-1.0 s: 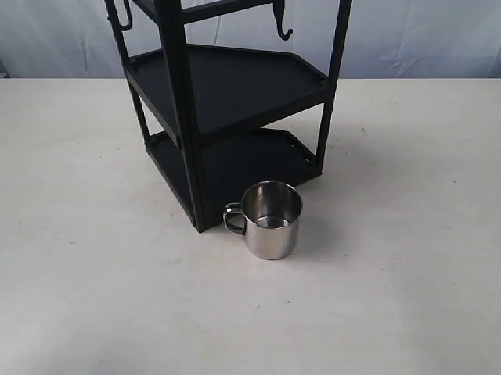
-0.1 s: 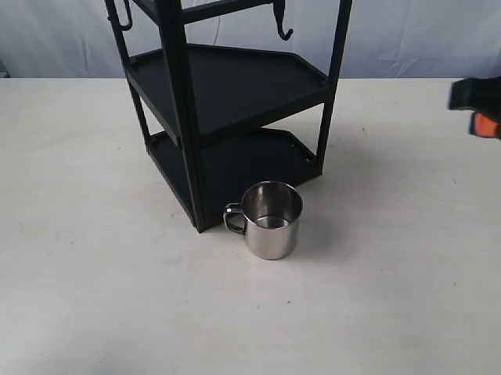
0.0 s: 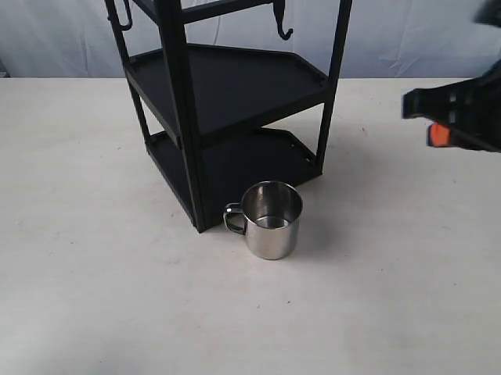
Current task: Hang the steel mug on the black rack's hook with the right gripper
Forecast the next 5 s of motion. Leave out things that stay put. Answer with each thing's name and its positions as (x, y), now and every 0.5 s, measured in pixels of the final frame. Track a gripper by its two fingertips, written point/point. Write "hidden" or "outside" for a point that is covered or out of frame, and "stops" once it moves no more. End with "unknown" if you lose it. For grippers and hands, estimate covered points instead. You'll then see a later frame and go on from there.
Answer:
steel mug: (269, 220) (269, 220) (271, 220) (278, 223) (281, 223) (285, 167) (273, 124) (290, 91) (296, 82) (294, 86) (296, 88)
robot's right gripper: (437, 135)/(437, 135) (294, 177)/(330, 176) (285, 199)/(319, 198) (300, 212)/(303, 212) (301, 224)/(304, 223) (313, 164)/(316, 165) (293, 135)/(295, 137) (311, 104)/(313, 106) (309, 98)/(311, 101) (306, 105)/(306, 108) (302, 92)/(308, 113)

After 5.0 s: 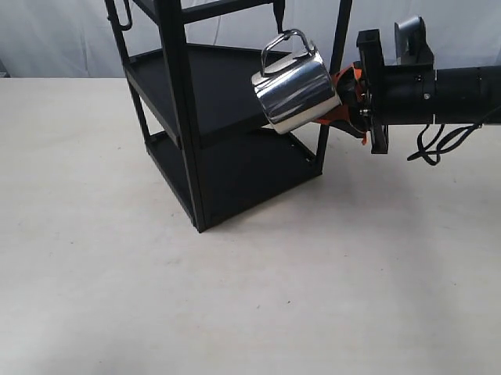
robot's right gripper: (302, 92)/(308, 113) (349, 67)/(352, 84) (433, 59)/(433, 59) (453, 82)/(453, 82) outside outside outside outside stops

